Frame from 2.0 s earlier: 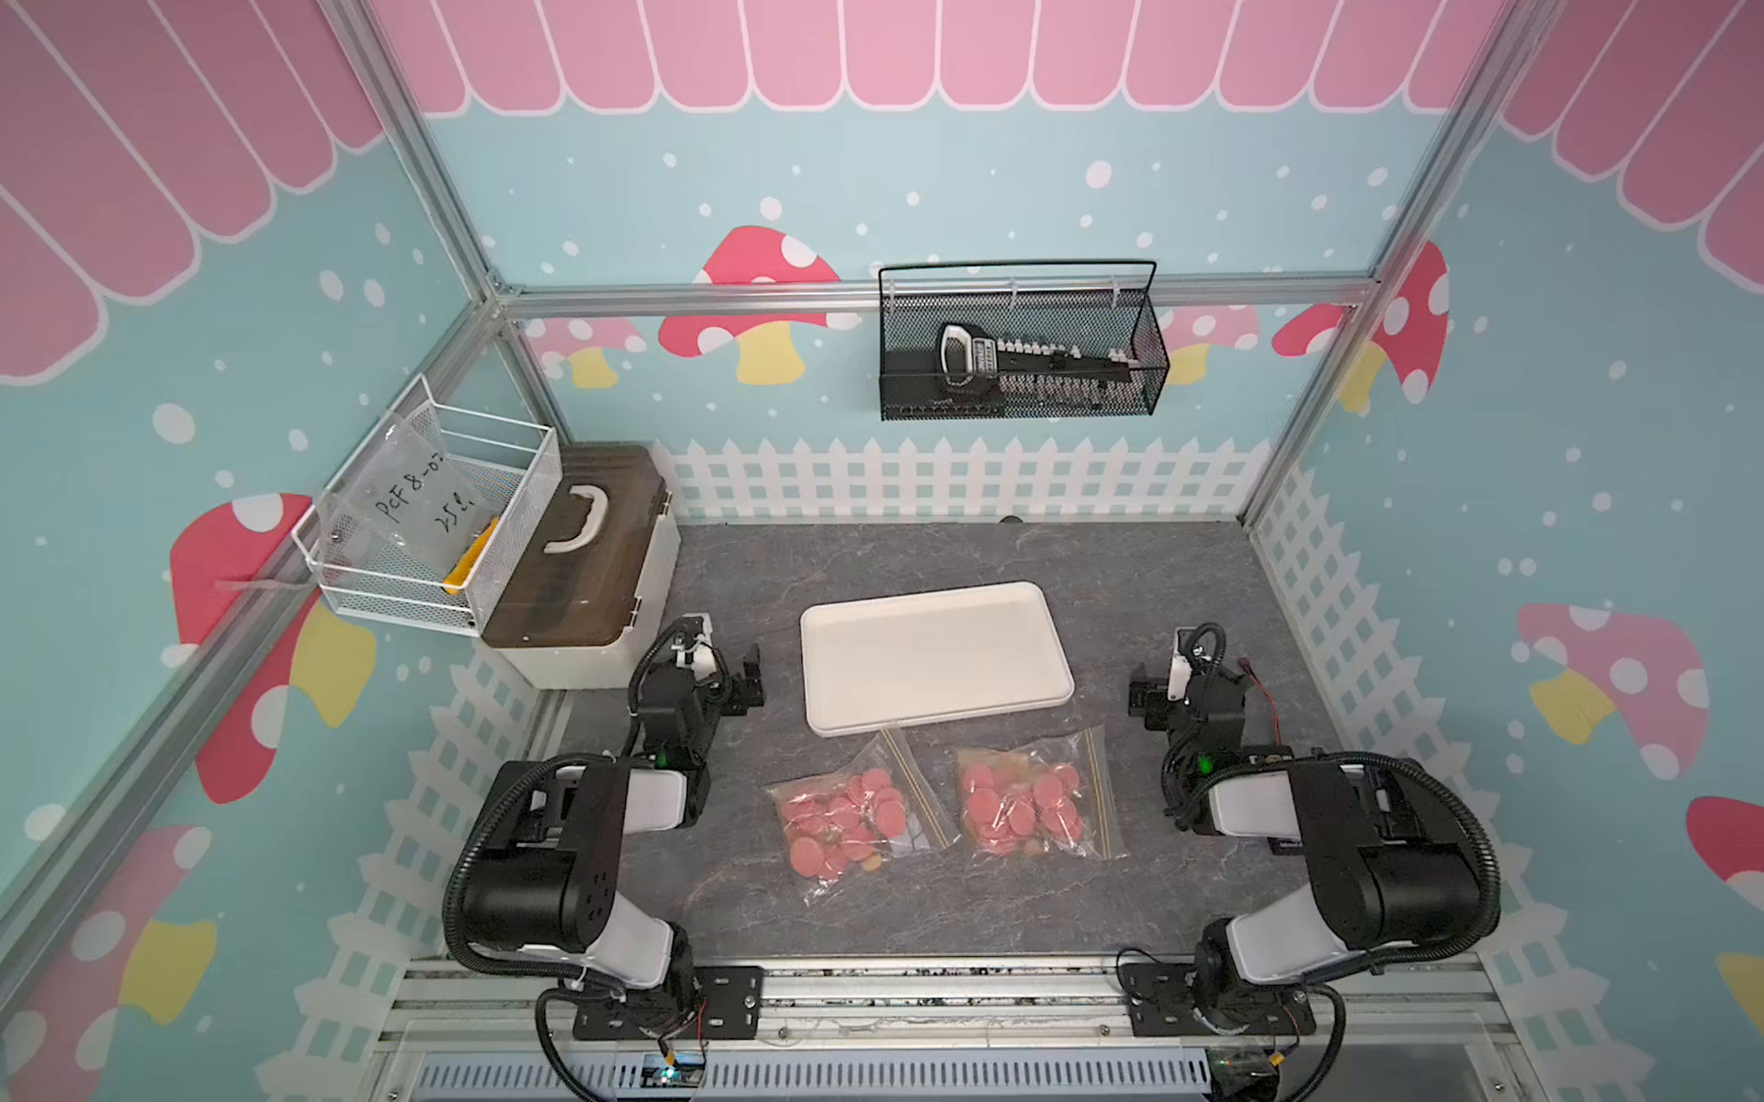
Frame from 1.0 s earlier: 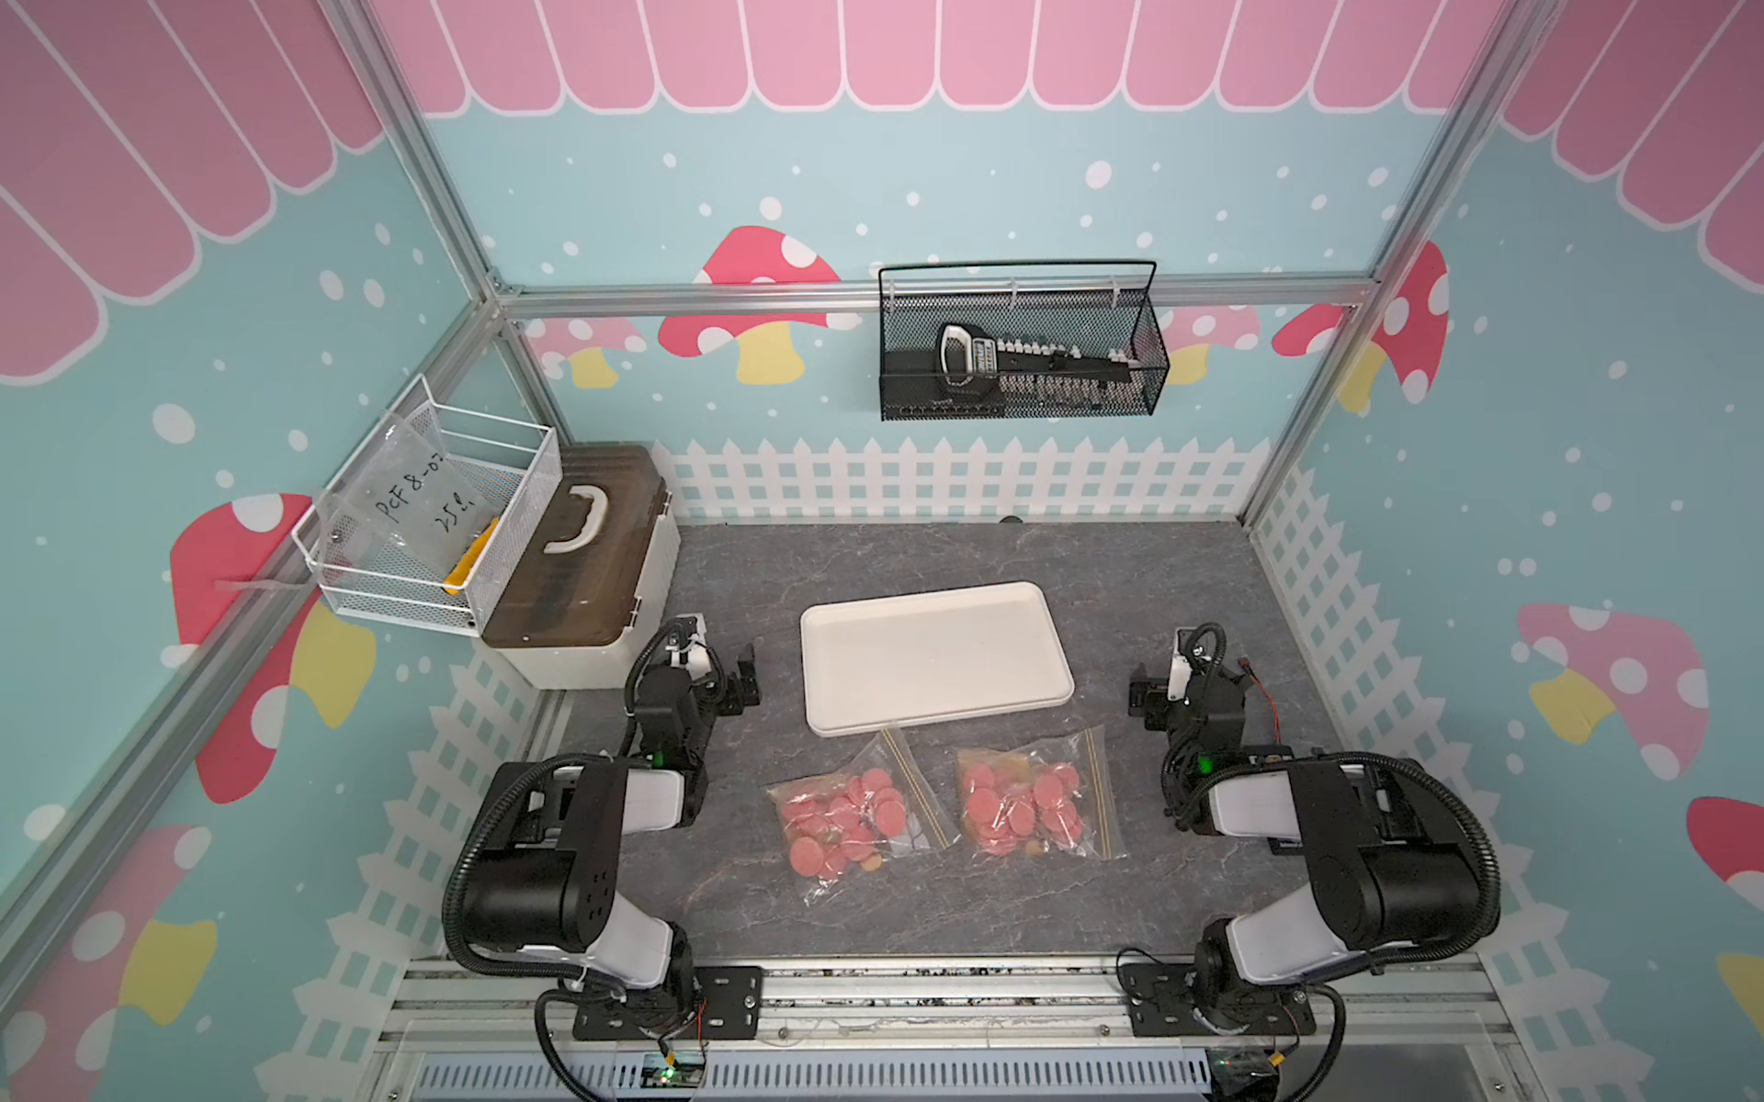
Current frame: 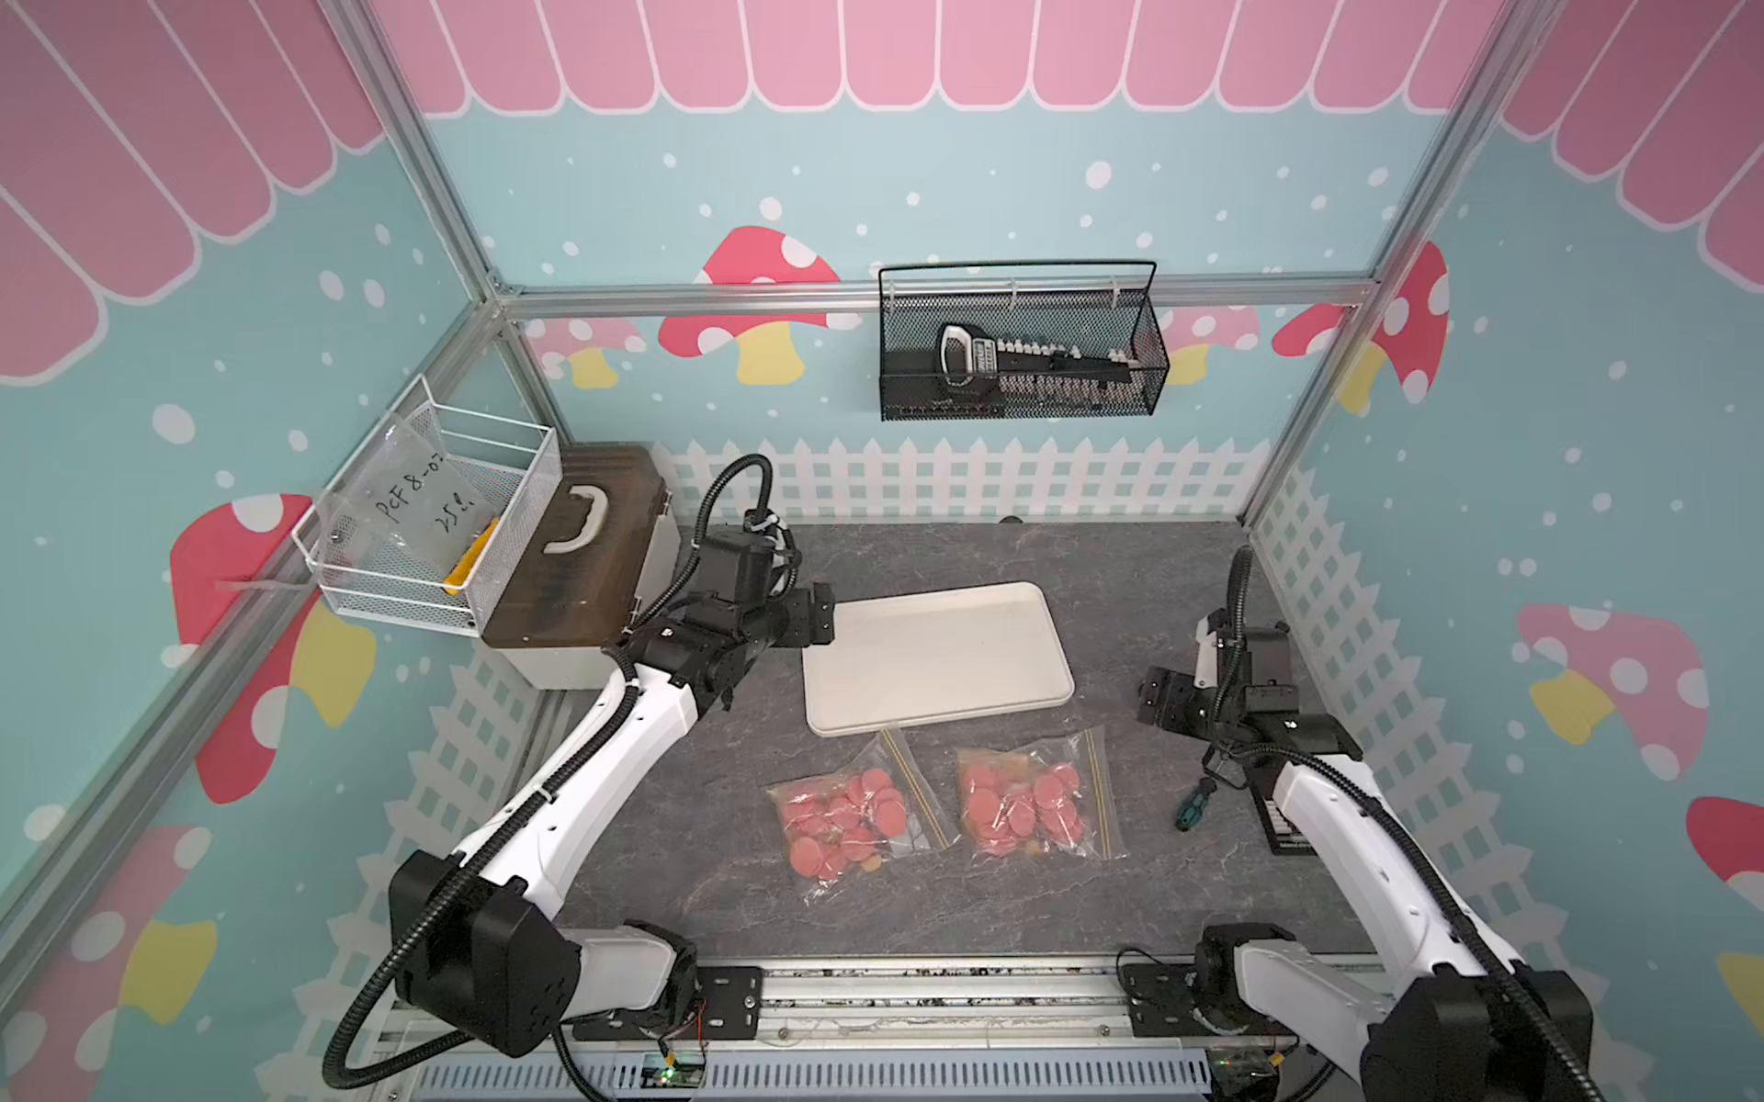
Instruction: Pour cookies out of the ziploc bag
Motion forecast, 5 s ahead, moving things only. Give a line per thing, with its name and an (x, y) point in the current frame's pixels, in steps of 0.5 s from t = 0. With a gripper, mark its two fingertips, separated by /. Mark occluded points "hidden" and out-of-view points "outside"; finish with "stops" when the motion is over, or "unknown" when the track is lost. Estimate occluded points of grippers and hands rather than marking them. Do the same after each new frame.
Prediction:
robot's left gripper: (763, 599)/(832, 600) (834, 644)/(901, 654) (858, 659)/(923, 669) (864, 662)/(929, 672) (864, 663)/(930, 672) (867, 666)/(932, 675) (875, 670)/(938, 679) (910, 683)/(970, 694) stops
robot's right gripper: (1140, 689)/(1204, 705) (1122, 766)/(1170, 786) (1113, 786)/(1155, 805) (1112, 785)/(1153, 803) (1105, 787)/(1141, 802) (1101, 790)/(1119, 796) (1087, 782)/(1097, 785) (1086, 786)/(1100, 790) (1099, 781)/(1126, 789) (1103, 783)/(1131, 792) (1097, 785)/(1114, 791)

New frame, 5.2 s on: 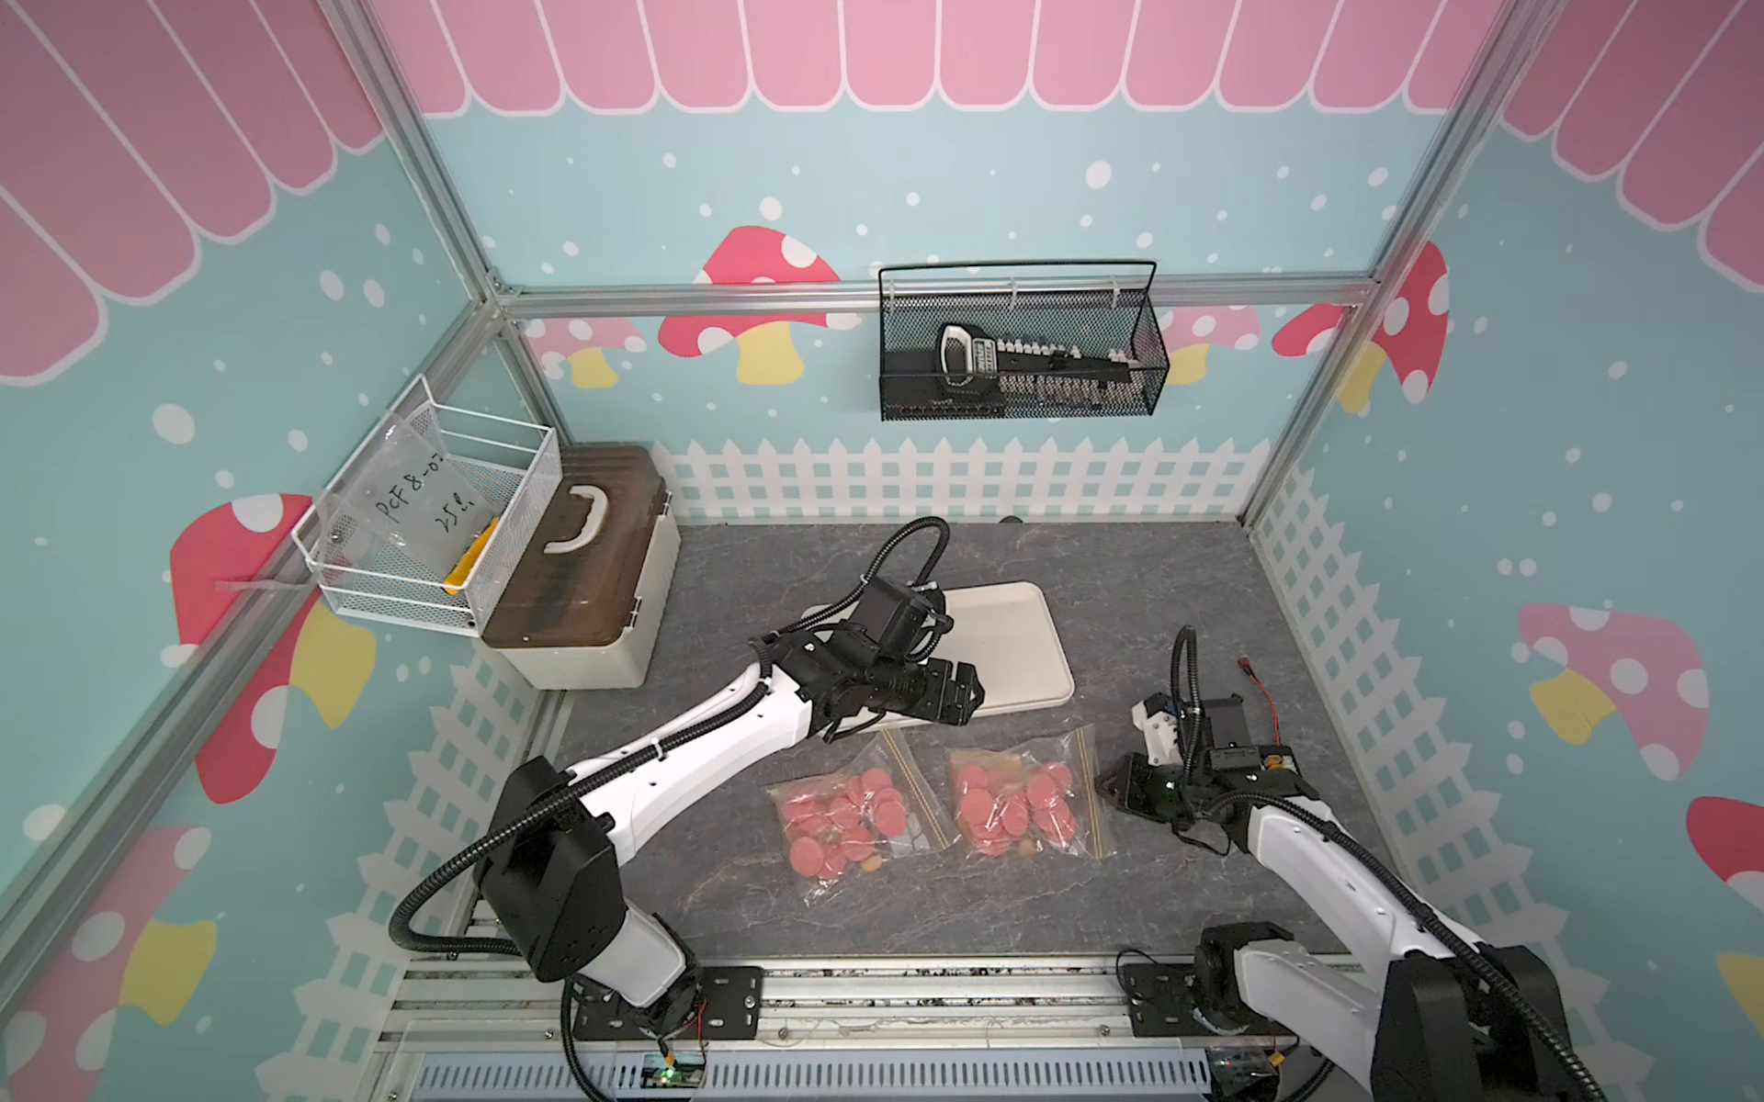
robot's left gripper: (923, 686)/(982, 698) (928, 690)/(987, 701) (973, 715)/(1022, 722) (1043, 731)/(1083, 735) (1054, 754)/(1084, 757) (1059, 755)/(1087, 758) (1066, 759)/(1085, 760) (1071, 761)/(1084, 762) stops

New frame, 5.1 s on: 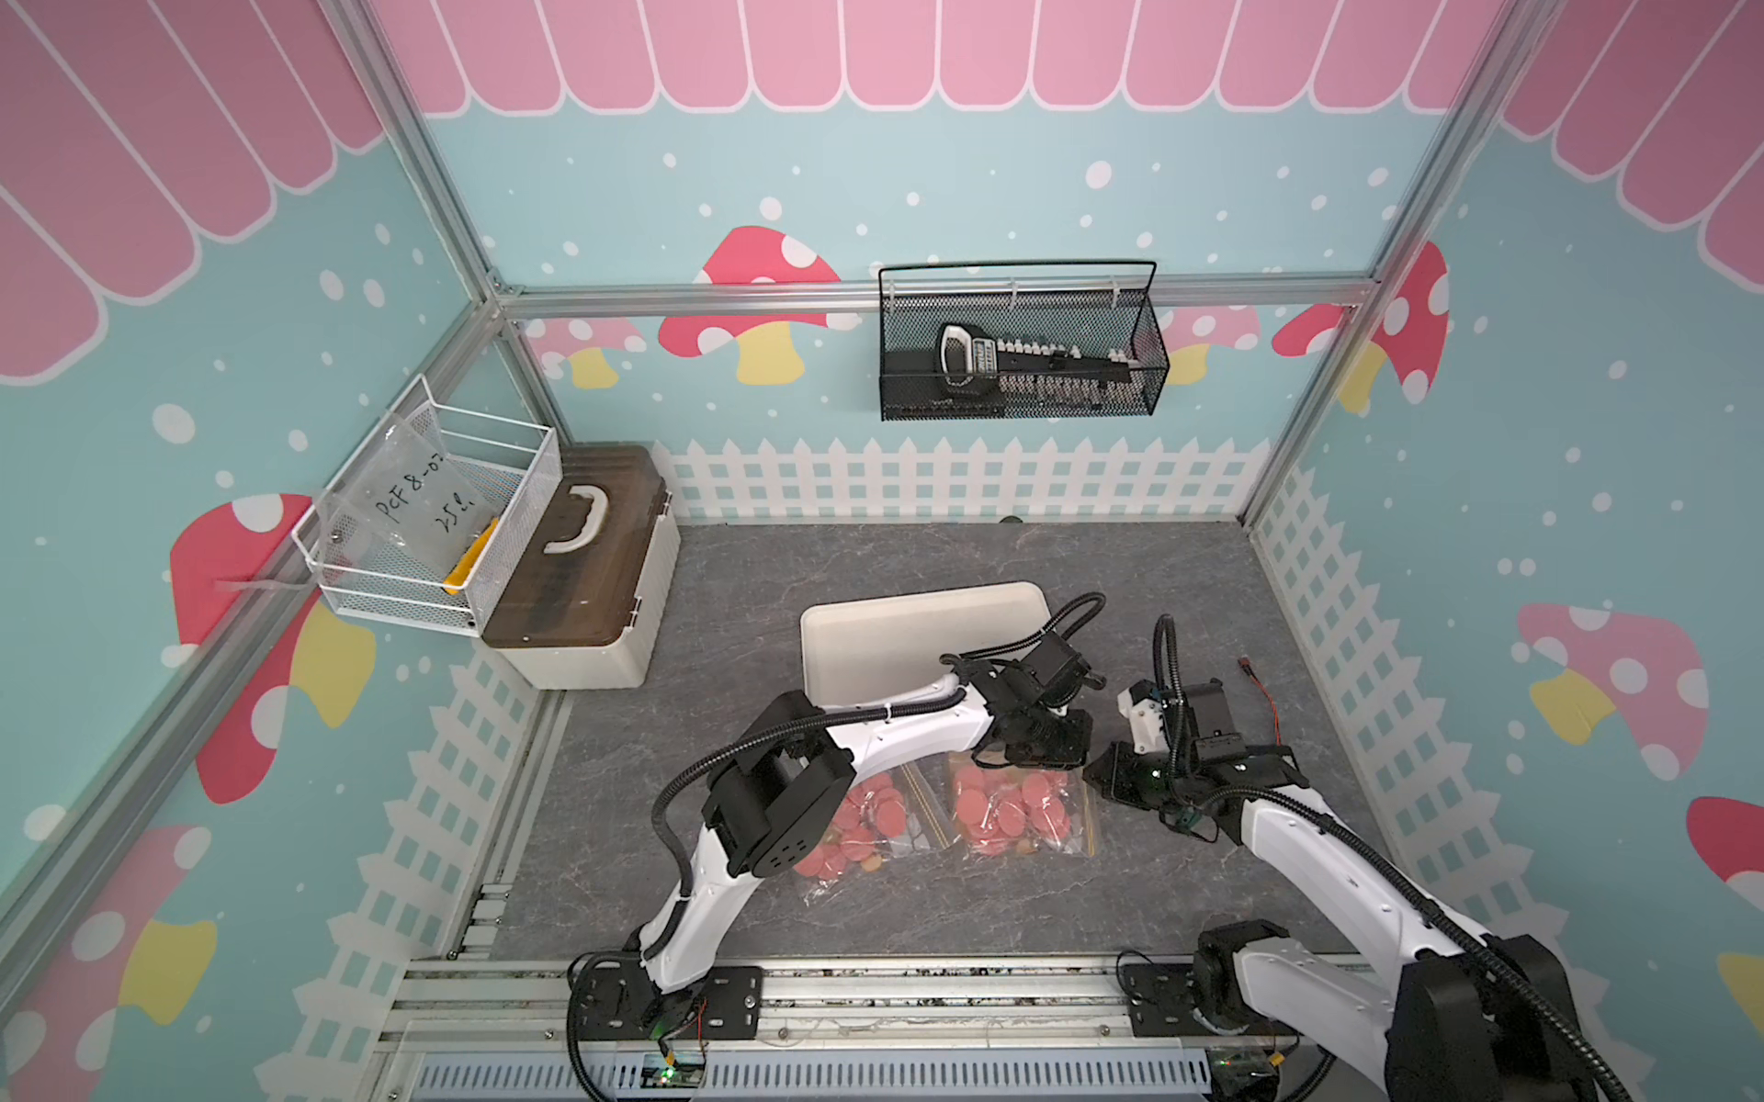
robot's left gripper: (1081, 761)/(1082, 761) (1082, 762)/(1083, 762) (1084, 762)/(1084, 762) (1085, 759)/(1085, 759) (1086, 754)/(1087, 754) (1082, 748)/(1083, 748) (1075, 733)/(1076, 733) (1061, 736)/(1061, 736) (1054, 721)/(1055, 721) stops
robot's right gripper: (1084, 774)/(1093, 777) (1085, 772)/(1088, 772) (1088, 772)/(1090, 773) (1093, 771)/(1095, 772) (1096, 766)/(1099, 767) (1095, 753)/(1097, 753) (1091, 740)/(1093, 741) (1074, 738)/(1086, 739) (1075, 749)/(1087, 750) stops

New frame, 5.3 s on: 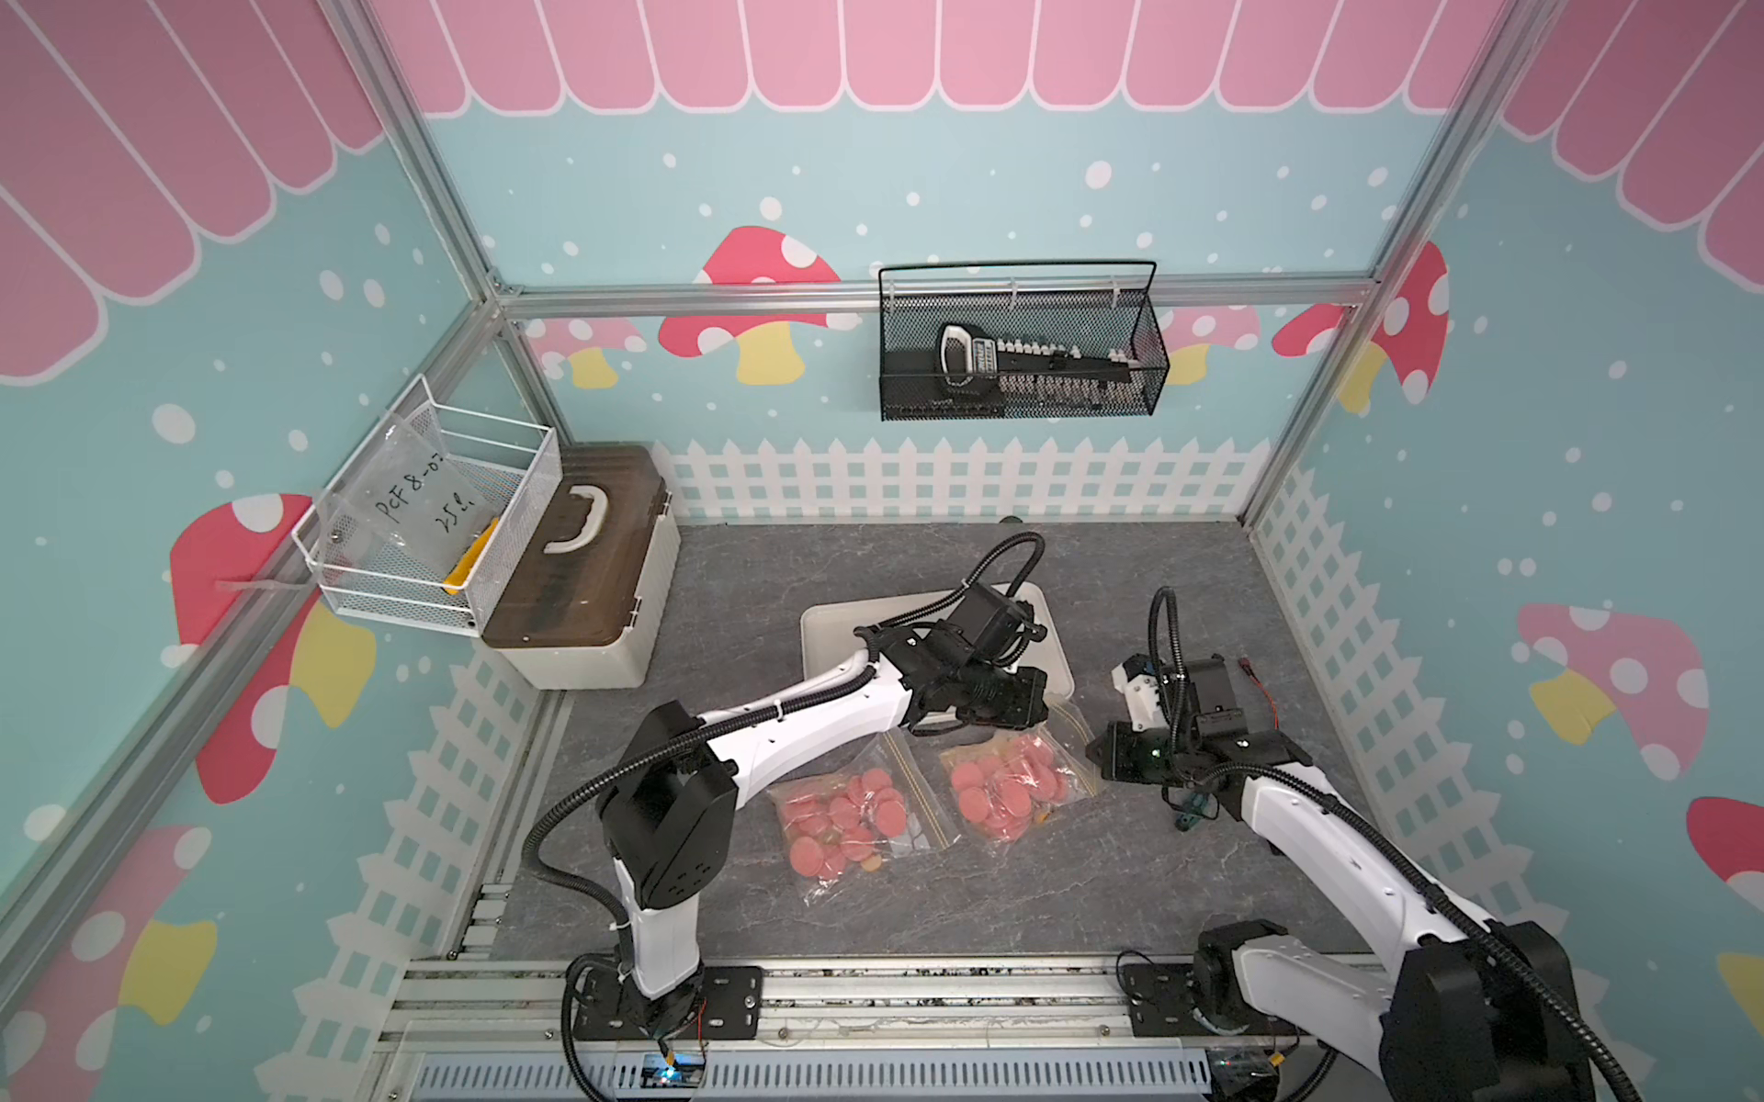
ziploc bag of pink cookies: (1014, 777) (1014, 776) (1014, 774) (1014, 774) (1017, 774) (1017, 774) (1022, 773) (1031, 769) (1043, 761) stops
robot's left gripper: (1044, 714)/(1045, 714) (1044, 713)/(1044, 713) (1040, 709)/(1041, 709) (1044, 709)/(1044, 709) (1044, 708)/(1045, 708) (1044, 708)/(1044, 708) (1017, 695)/(1052, 699) (978, 694)/(1018, 695) (990, 745)/(1019, 750) (983, 784)/(1011, 793) (985, 799)/(1013, 810)
robot's right gripper: (1087, 751)/(1093, 752) (1080, 734)/(1121, 736) (1069, 732)/(1107, 729) (1040, 741)/(1070, 733) (1036, 731)/(1060, 725) (1035, 731)/(1049, 727) (1042, 729)/(1044, 728) (1063, 717)/(1065, 717) (1086, 712)/(1088, 713) stops

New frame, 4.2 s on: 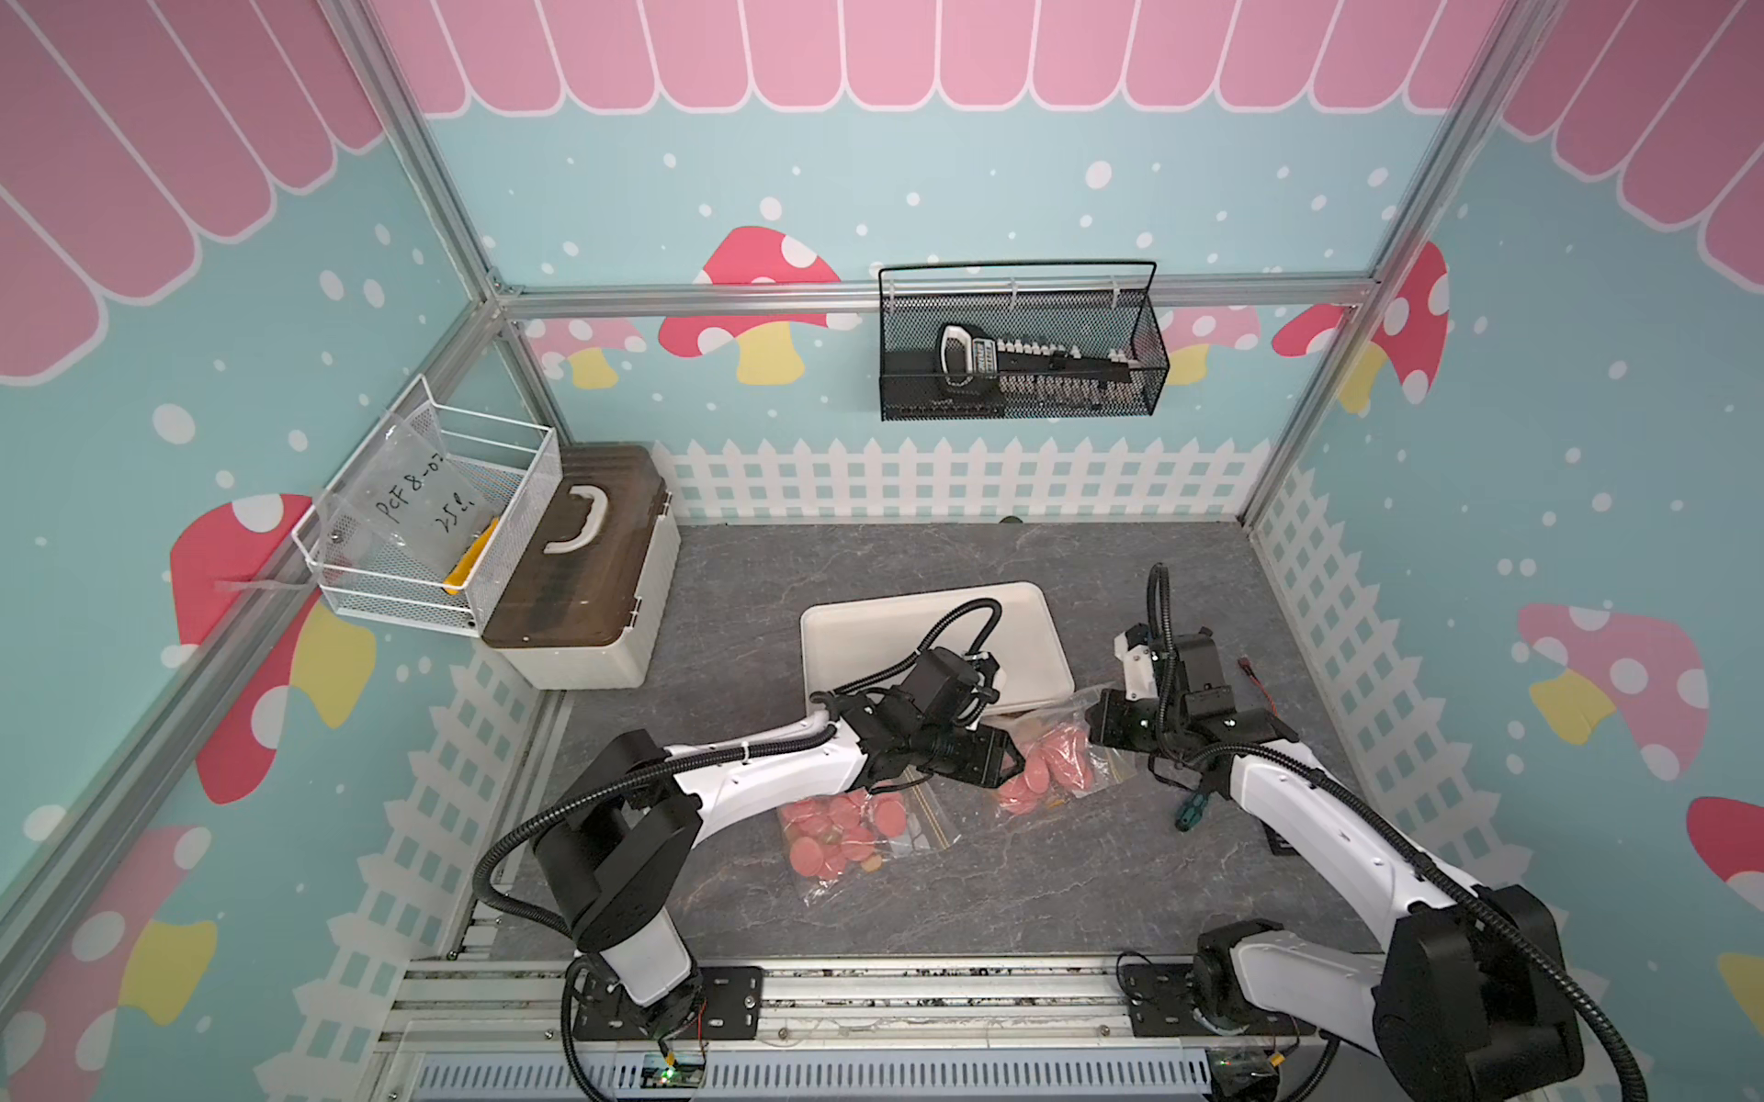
robot's left gripper: (995, 759)/(1023, 767) (980, 792)/(1008, 803) (986, 807)/(1013, 819) (978, 815)/(1009, 828) (982, 815)/(1009, 828) (988, 815)/(1012, 825) (994, 814)/(1014, 823) (998, 817)/(1007, 821) (999, 820)/(1000, 820) (993, 816)/(993, 816) (991, 801)/(992, 801)

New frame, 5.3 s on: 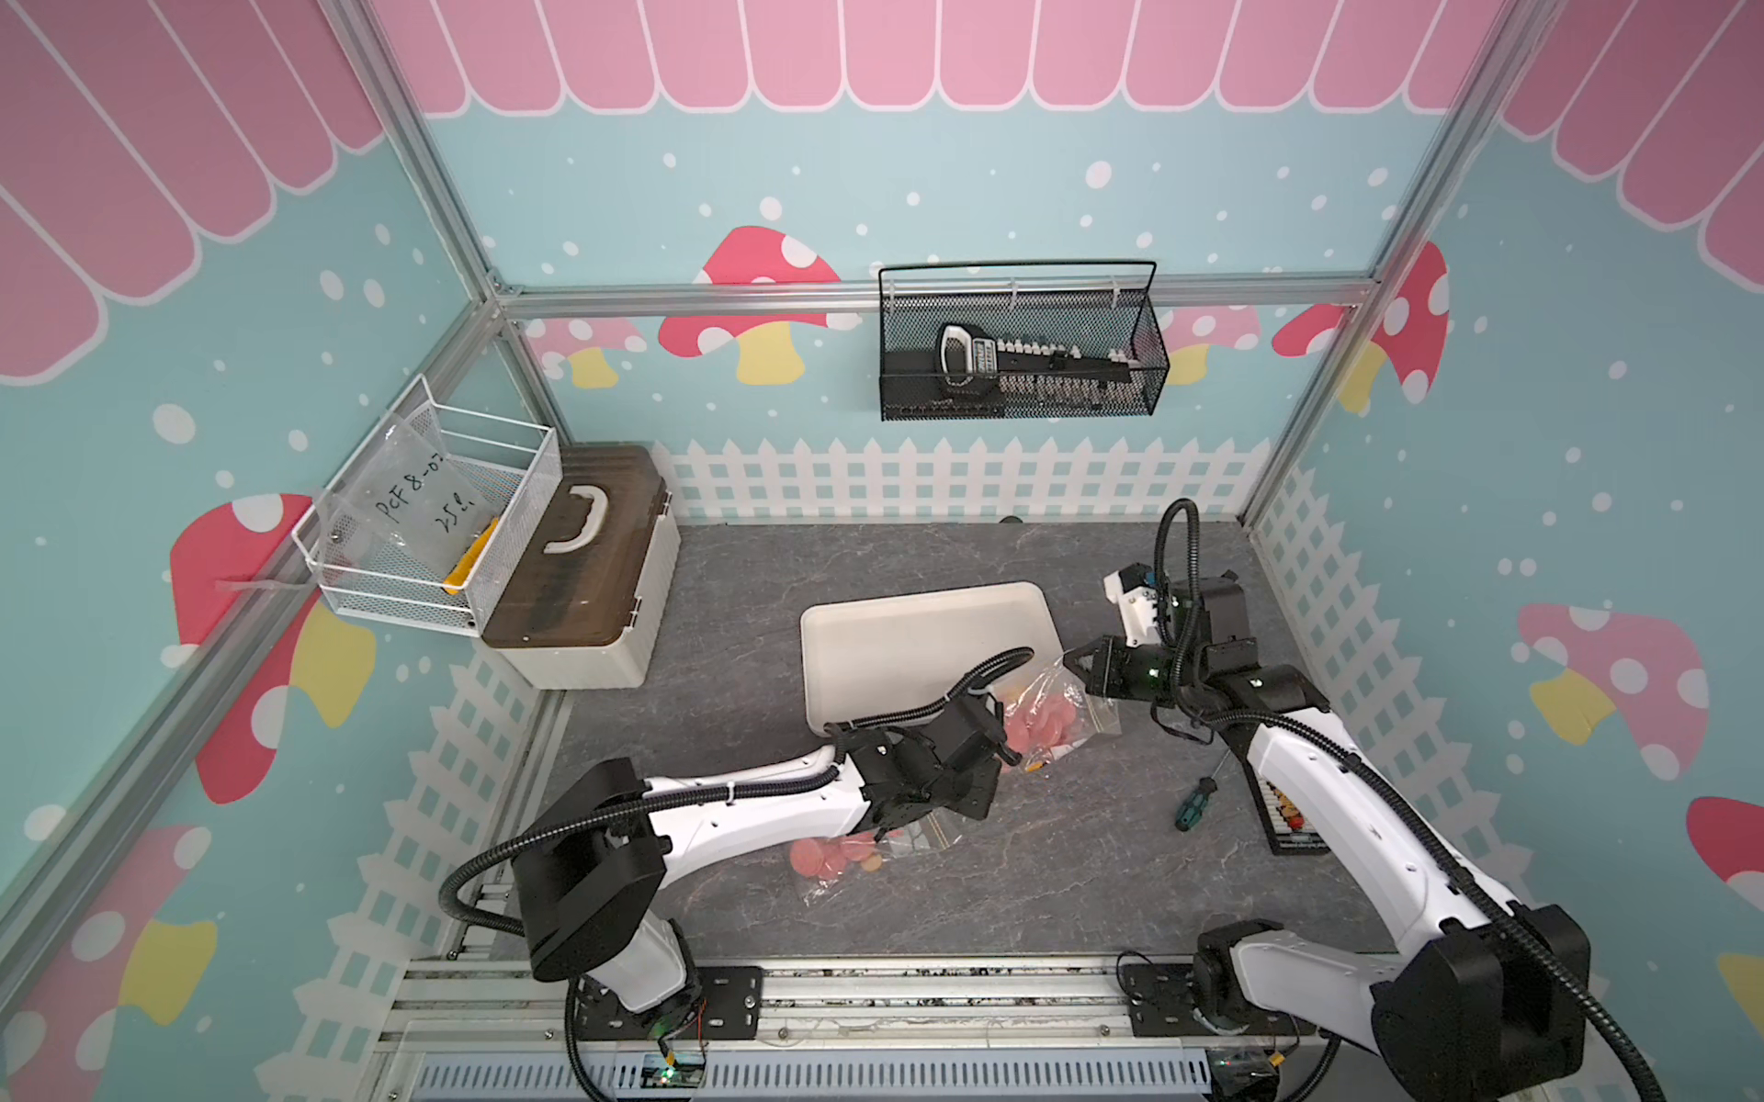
ziploc bag of pink cookies: (1045, 716) (1006, 666) (973, 633) (957, 628) (954, 629) (954, 631) (957, 631) (960, 631) stops
robot's left gripper: (979, 770)/(980, 770) (949, 717)/(950, 717) (920, 666)/(920, 666) (898, 654)/(899, 654) (904, 639)/(904, 639) (908, 625)/(908, 625) (913, 622)/(913, 623) (926, 616)/(927, 616) (934, 604)/(934, 604) (936, 610)/(937, 611) (933, 621)/(933, 621)
robot's right gripper: (1065, 658)/(1067, 658) (1028, 606)/(1030, 606) (997, 569)/(999, 570) (980, 576)/(982, 576) (974, 584)/(976, 585) (973, 586)/(974, 586) (979, 585)/(980, 585) (984, 586)/(985, 587) stops

